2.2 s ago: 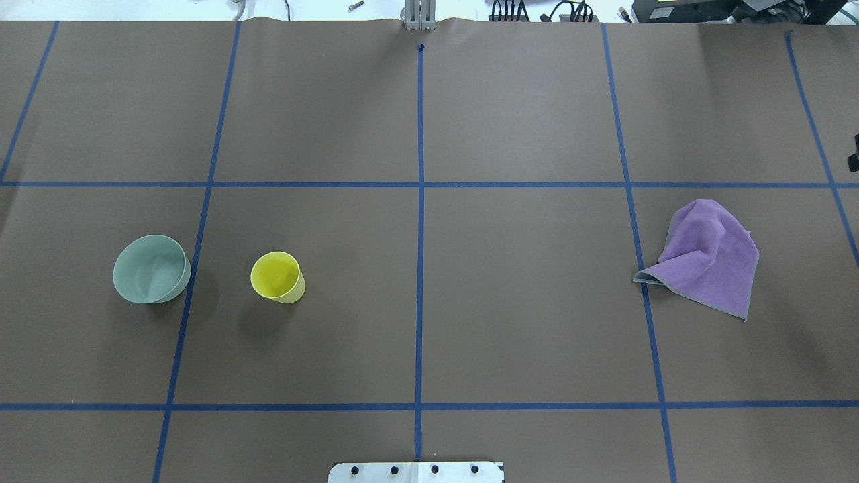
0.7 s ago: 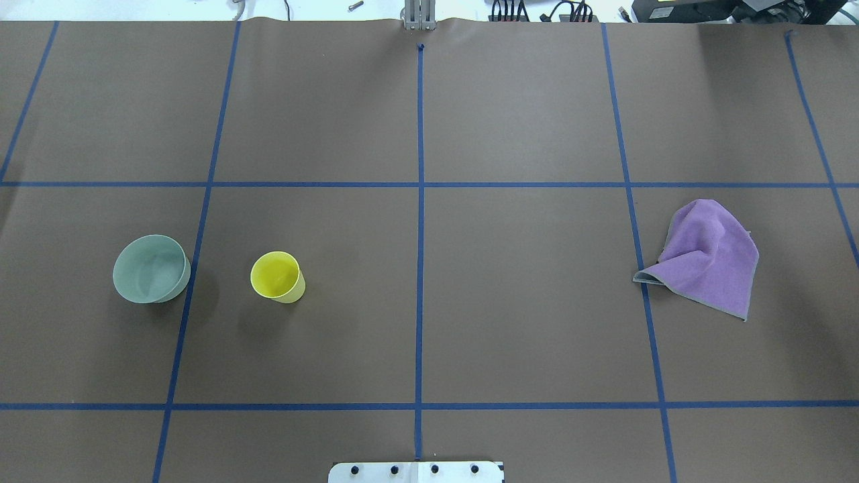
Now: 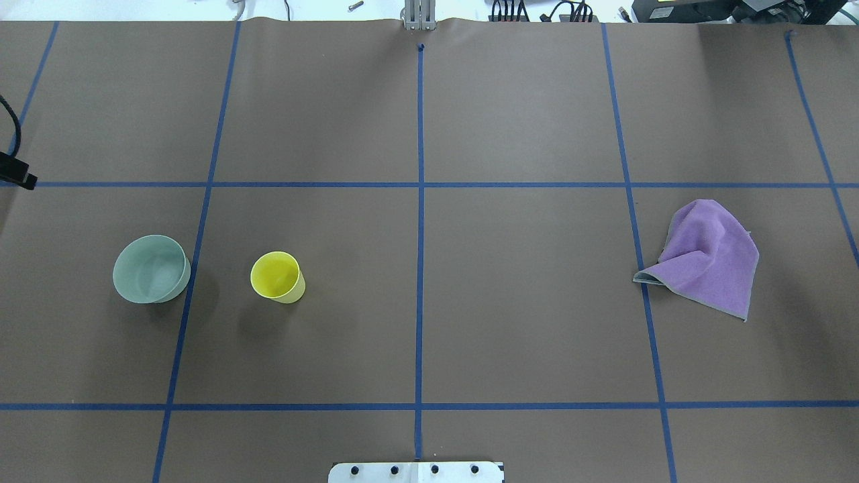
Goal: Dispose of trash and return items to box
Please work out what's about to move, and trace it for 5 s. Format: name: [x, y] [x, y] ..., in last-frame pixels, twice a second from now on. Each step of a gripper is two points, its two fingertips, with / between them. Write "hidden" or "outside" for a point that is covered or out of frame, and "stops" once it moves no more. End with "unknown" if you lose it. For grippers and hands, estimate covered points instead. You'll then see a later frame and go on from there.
pale green bowl: [152, 270] [152, 270] [152, 270] [154, 270] [133, 259] [97, 243] hidden hidden hidden hidden hidden
robot's left gripper: outside/[29, 183] [76, 220]/[125, 228] [93, 243]/[136, 250] [116, 256]/[146, 261] [125, 261]/[126, 261] [9, 218]/[10, 218] outside outside outside outside outside
robot's right gripper: outside [857, 167]/outside [854, 166]/outside [853, 167]/outside [852, 167]/outside [850, 165]/outside stops

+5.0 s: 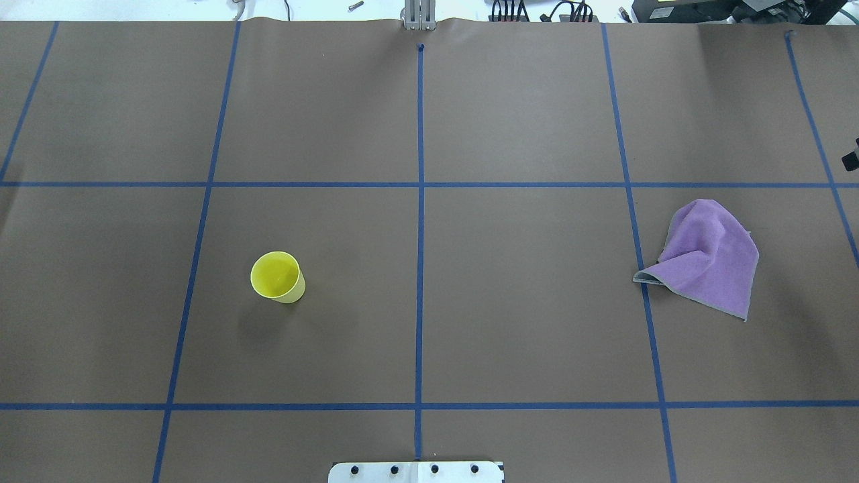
yellow cup: [278, 276] [278, 276] [278, 276] [278, 276] [278, 276] [278, 276] [278, 276] [278, 276] [278, 276] [278, 276] [236, 255]
robot's left gripper: outside outside [42, 158]/[82, 155] [175, 182]/[205, 191] [202, 192]/[233, 208] [220, 206]/[254, 225] [228, 210]/[262, 230] [230, 228]/[264, 247] [237, 245]/[271, 266] [243, 256]/[263, 268] [253, 262]/[253, 263]
robot's right gripper: [846, 162]/outside [844, 165]/outside [842, 167]/outside [839, 169]/outside [836, 170]/outside [832, 173]/outside [828, 180]/outside [828, 185]/outside stops

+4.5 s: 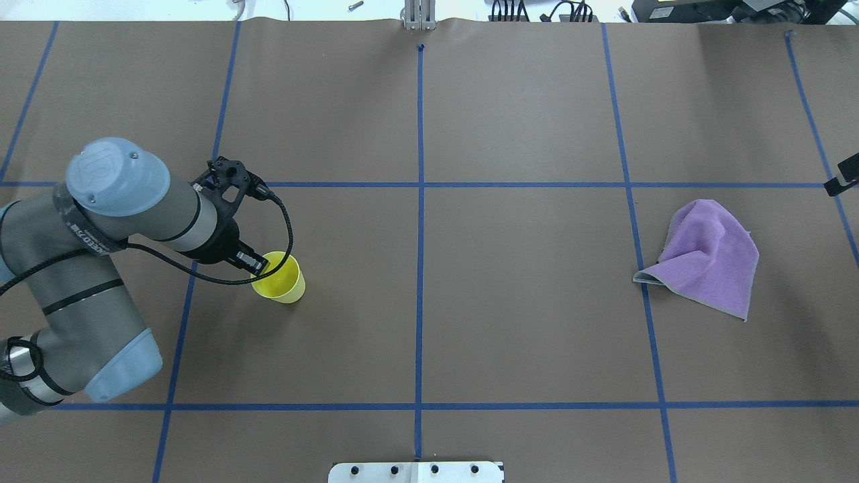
yellow cup: [278, 276] [236, 255] [194, 234] [137, 205] hidden hidden hidden hidden hidden hidden hidden
robot's left gripper: [243, 256]/[263, 268] [253, 262]/[253, 263] [201, 239]/[201, 240] [92, 177]/[92, 177] outside outside outside outside outside outside outside
robot's right gripper: [828, 188]/outside [827, 187]/outside [827, 187]/outside [826, 186]/outside [823, 185]/outside [819, 186]/outside [814, 185]/outside [811, 186]/outside [811, 186]/[858, 184] [809, 187]/[857, 184] [803, 179]/[851, 175]

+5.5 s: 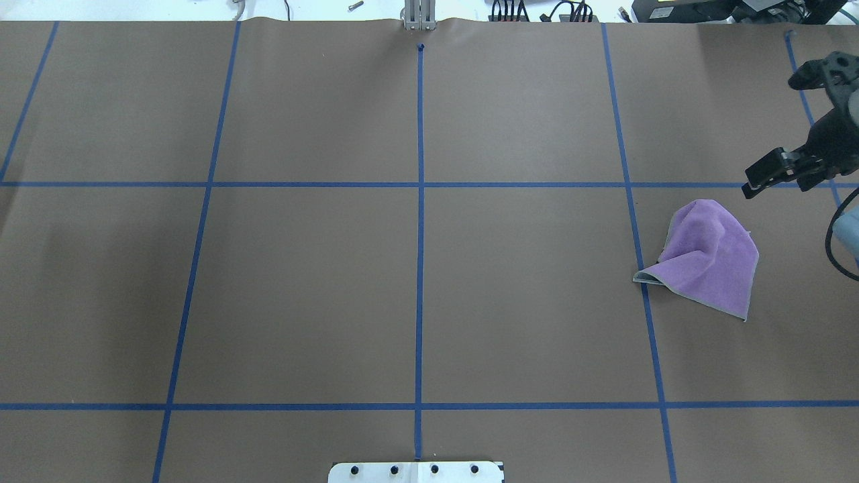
purple cloth: [706, 259] [706, 259] [706, 259] [704, 256] [708, 242] [749, 204] hidden hidden hidden hidden hidden
robot's right gripper: [747, 190]/[798, 183] [699, 208]/[745, 203] [685, 224]/[728, 221] [691, 231]/[714, 229] [721, 216]/[722, 216] [850, 171]/[852, 172] outside outside outside outside outside

